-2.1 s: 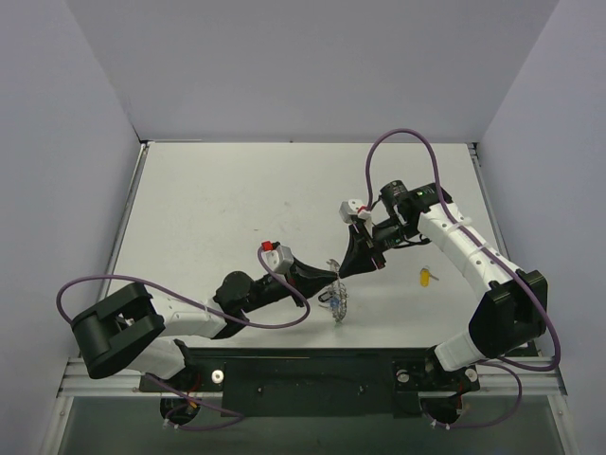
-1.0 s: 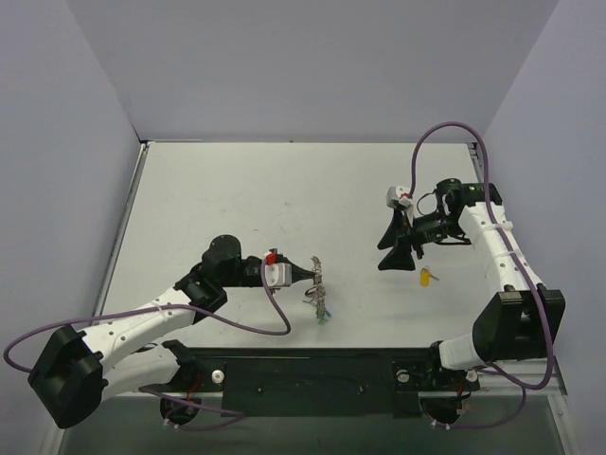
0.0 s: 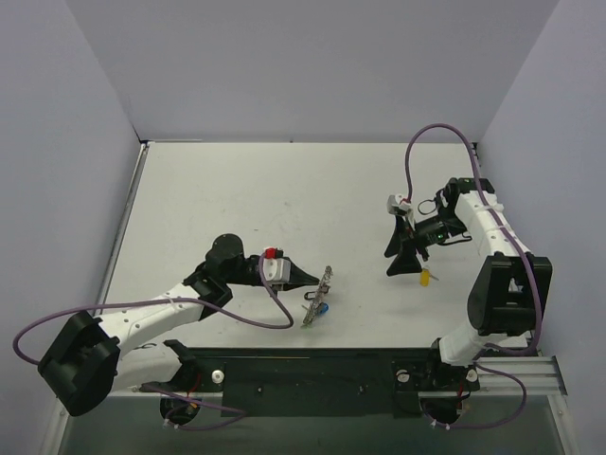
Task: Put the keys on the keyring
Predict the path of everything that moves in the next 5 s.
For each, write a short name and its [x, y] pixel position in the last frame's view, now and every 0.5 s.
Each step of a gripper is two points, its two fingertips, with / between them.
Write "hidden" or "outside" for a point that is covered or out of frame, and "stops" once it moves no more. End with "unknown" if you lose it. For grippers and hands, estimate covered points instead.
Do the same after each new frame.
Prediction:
metal keyring disc: [318, 296] [324, 282] [312, 276] [315, 272] [311, 281] stops
robot's left gripper: [319, 282]/[319, 282] [322, 262]/[322, 262] [311, 256]/[311, 256] [310, 257]/[310, 257] stops
robot's right gripper: [387, 273]/[385, 256] [401, 259]/[410, 245] [427, 247]/[445, 248] [428, 258]/[440, 263] [430, 263]/[437, 267] [427, 266]/[434, 269] [426, 267]/[432, 270] stops

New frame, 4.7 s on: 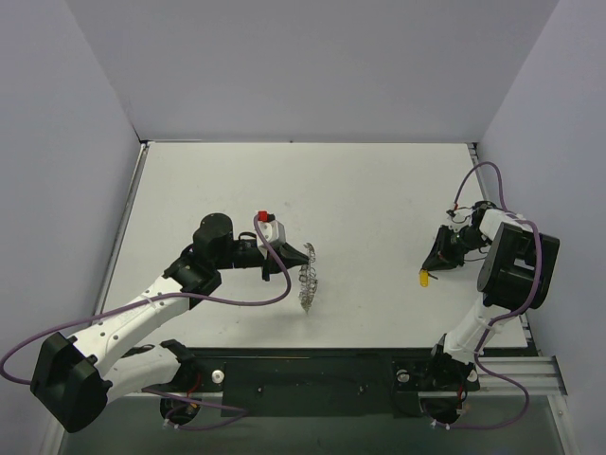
metal keyring disc: [308, 277] [312, 279] [312, 279] [312, 279] [312, 279] [311, 279] [311, 279] [311, 279] [310, 278] [315, 274] [321, 272]
key with yellow tag: [426, 277] [426, 277] [426, 277] [426, 277] [426, 277] [426, 278] [425, 277] [424, 276] [422, 264] [429, 239] [415, 243]
robot's left gripper: [308, 259]/[308, 259] [308, 260]/[308, 260] [308, 260]/[308, 260] [308, 260]/[308, 260] [308, 260]/[308, 260] [308, 260]/[308, 260] [308, 260]/[308, 260] [308, 260]/[308, 260] [308, 260]/[308, 260] [311, 254]/[311, 254] [322, 243]/[322, 243]
robot's right gripper: [424, 267]/[428, 269] [424, 267]/[428, 269] [425, 268]/[428, 269] [425, 268]/[428, 269] [425, 268]/[428, 269] [423, 269]/[426, 271] [424, 269]/[426, 270] [423, 269]/[425, 270] [423, 261]/[425, 262] [436, 230]/[438, 230] [418, 229]/[419, 226]

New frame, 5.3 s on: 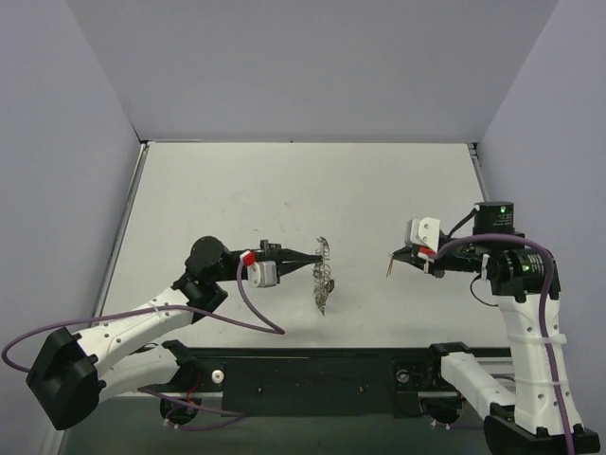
metal keyring disc: [322, 275] [325, 285] [327, 291] [325, 280] [331, 294] [328, 285] [329, 286] [330, 289] [331, 293] [331, 289] [331, 284]
key with yellow tag: [390, 265] [363, 275] [349, 280] [350, 281] [345, 282] [343, 280] [342, 280] [341, 280] [340, 280] [342, 275] [345, 269]
robot's left gripper: [322, 258]/[322, 258] [322, 264]/[322, 264] [327, 274]/[327, 274] [326, 271]/[326, 271] [328, 274]/[328, 274] [329, 275]/[329, 275] [330, 277]/[330, 277] [330, 276]/[330, 276] [330, 277]/[330, 277] [332, 272]/[332, 272] [330, 265]/[330, 265]
robot's right gripper: [393, 256]/[394, 252] [361, 270]/[361, 266] [350, 274]/[350, 270] [351, 277]/[351, 273] [347, 278]/[346, 274] [344, 277]/[343, 273] [343, 276]/[343, 272] [343, 275]/[342, 272] [341, 276]/[341, 272] [347, 269]/[347, 265] [346, 263]/[346, 259]

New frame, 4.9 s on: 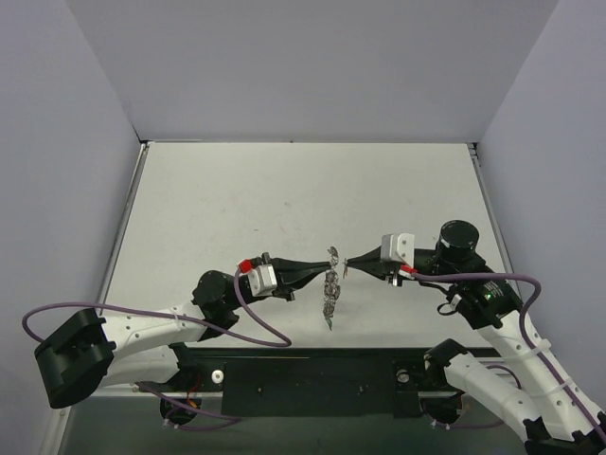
key with yellow tag: [346, 268] [342, 271] [343, 276] stops

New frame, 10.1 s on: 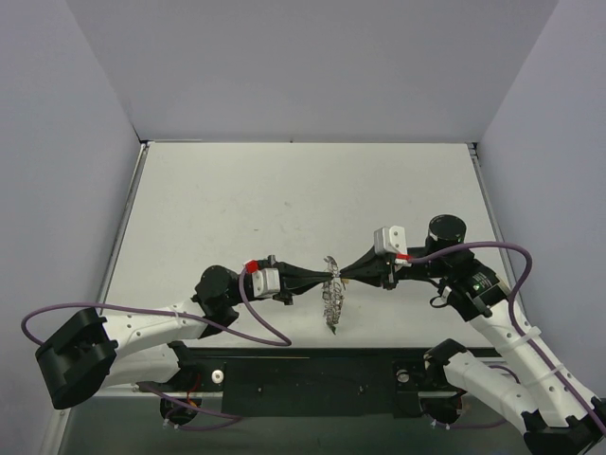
metal keyring disc: [332, 291] [332, 292] [333, 293] [333, 292] [333, 291] [331, 288] [327, 279] [327, 280] [327, 290] [334, 313] [338, 325]
key with yellow tag: [343, 280] [343, 281] [343, 283] [342, 282] [341, 280] [339, 278] [334, 273] [331, 271] [337, 283] [362, 313] [375, 329]
robot's left gripper: [332, 275]/[332, 275] [333, 276]/[333, 276] [333, 277]/[333, 277] [333, 277]/[333, 277] [333, 275]/[333, 275] [330, 267]/[330, 267] [325, 255]/[325, 255] [326, 256]/[326, 256] [326, 257]/[326, 257] [326, 255]/[326, 255] [338, 260]/[338, 260]
robot's right gripper: [339, 275]/[339, 271] [339, 276]/[339, 272] [339, 279]/[339, 275] [341, 281]/[340, 277] [341, 280]/[341, 276] [343, 277]/[343, 273] [342, 275]/[342, 271] [340, 268]/[342, 247] [331, 265]/[333, 253] [345, 243]/[350, 232] [361, 253]/[371, 242]

